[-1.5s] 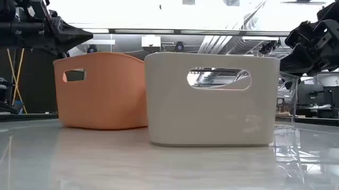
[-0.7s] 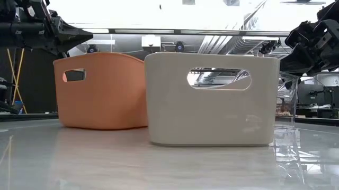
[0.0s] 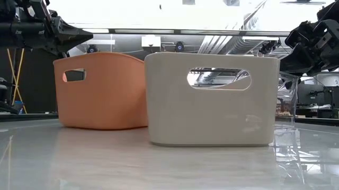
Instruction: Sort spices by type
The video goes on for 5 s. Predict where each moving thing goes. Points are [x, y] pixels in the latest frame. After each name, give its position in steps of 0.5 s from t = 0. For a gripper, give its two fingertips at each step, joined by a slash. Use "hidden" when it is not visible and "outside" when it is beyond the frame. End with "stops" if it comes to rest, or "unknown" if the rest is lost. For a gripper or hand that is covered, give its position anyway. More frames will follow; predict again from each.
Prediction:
robot's right gripper: [266, 71]/[266, 71] [266, 71]/[266, 71] [266, 71]/[266, 71] [266, 71]/[266, 71] [258, 35]/[258, 35] [251, 14]/[251, 14] [243, 71]/[243, 71] [240, 78]/[240, 78] [243, 88]/[243, 88] [241, 93]/[241, 93] [240, 94]/[240, 94]

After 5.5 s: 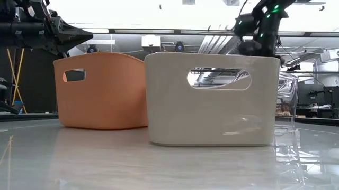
white-labeled spice bottle: hidden hidden hidden hidden hidden hidden [233, 71] [220, 80] [216, 93] [216, 96] hidden
robot's right gripper: [256, 79]/[256, 79] [255, 66]/[258, 68] [259, 84]/[263, 86] [262, 99]/[263, 98] [268, 102]/[269, 101] [266, 66]/[270, 70] [241, 68]/[239, 73] [230, 88]/[221, 88] [226, 96]/[218, 95] [230, 95]/[216, 93] [216, 72]/[207, 72]

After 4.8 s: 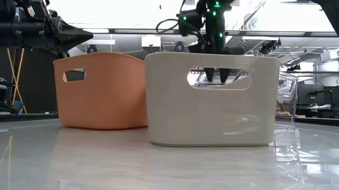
robot's left gripper: [93, 36]/[93, 36] [93, 36]/[93, 36] [93, 33]/[93, 33] [101, 18]/[101, 18] [87, 87]/[87, 87] [96, 85]/[96, 85] [94, 86]/[94, 86] [95, 91]/[95, 91] [84, 93]/[84, 93] [83, 90]/[83, 90] [95, 71]/[95, 71]
robot's right gripper: [223, 82]/[211, 81] [189, 56]/[188, 62] [176, 41]/[177, 53] [185, 35]/[185, 37] [203, 27]/[203, 27] [238, 8]/[238, 8] [245, 16]/[245, 16] [242, 14]/[242, 14] stops

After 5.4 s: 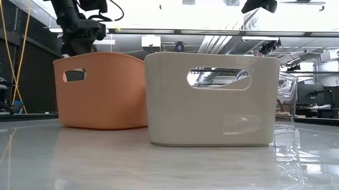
white-labeled spice bottle: hidden hidden hidden hidden [123, 50] [158, 43] [176, 37] [181, 33] [184, 32] [191, 29] [215, 13]
robot's left gripper: [87, 72]/[90, 69] [77, 83]/[83, 80] [76, 97]/[81, 97] [73, 100]/[76, 100] [103, 60]/[107, 58] [158, 44]/[159, 41] [170, 42]/[170, 39] [172, 38]/[171, 34] [176, 36]/[176, 32] [167, 39]/[167, 31] outside
robot's right gripper: [241, 12]/[241, 12] [240, 12]/[240, 12] [240, 13]/[240, 13] [240, 13]/[240, 13] [235, 9]/[235, 9] [214, 12]/[217, 18] [197, 30]/[199, 39] [185, 40]/[187, 46] [183, 43]/[184, 47] [197, 41]/[197, 45] [214, 19]/[215, 27]

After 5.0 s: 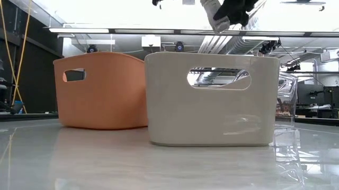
orange plastic bin: [105, 91] [105, 91] [105, 91] [105, 91] [105, 91] [105, 91] [105, 91] [101, 90] [97, 89] stops
white-labeled spice bottle: [215, 13] [206, 1] [198, 1] [188, 1] [189, 2] [194, 17] [211, 57] [211, 72] [213, 76] [213, 82] [213, 86]
robot's left gripper: outside outside outside outside outside [192, 10]/[196, 1] [207, 49]/[215, 44] [211, 72]/[219, 68] [213, 72]/[221, 68] [213, 73]/[221, 70] [211, 78]/[222, 74]
robot's right gripper: [214, 19]/[215, 27] [199, 0]/[201, 12] outside/[195, 8] outside/[185, 9] outside/[187, 9] outside/[226, 14] outside/[240, 8] outside/[234, 19] [216, 54]/[217, 55] [213, 66]/[213, 66] [212, 70]/[212, 70]

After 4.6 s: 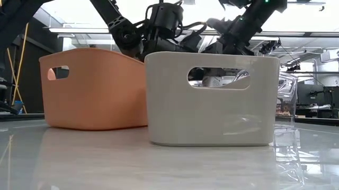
white-labeled spice bottle: [213, 83] [213, 87] [213, 90] [213, 92] [212, 94] [211, 96] [210, 97] [209, 98] [209, 98] hidden hidden
robot's left gripper: [213, 76]/[221, 73] [211, 78]/[222, 75] [210, 82]/[221, 78] [211, 81]/[222, 79] [204, 78]/[214, 77] [188, 52]/[194, 51] outside outside [141, 1]/outside [138, 5]/outside [137, 7]/[142, 0]
robot's right gripper: [212, 68]/[212, 68] [212, 70]/[212, 70] [212, 76]/[212, 76] [211, 82]/[211, 82] [211, 81]/[211, 81] [212, 83]/[212, 83] [210, 83]/[210, 83] [203, 78]/[203, 78] [220, 85]/[220, 85] [208, 100]/[208, 100] [197, 91]/[197, 91]

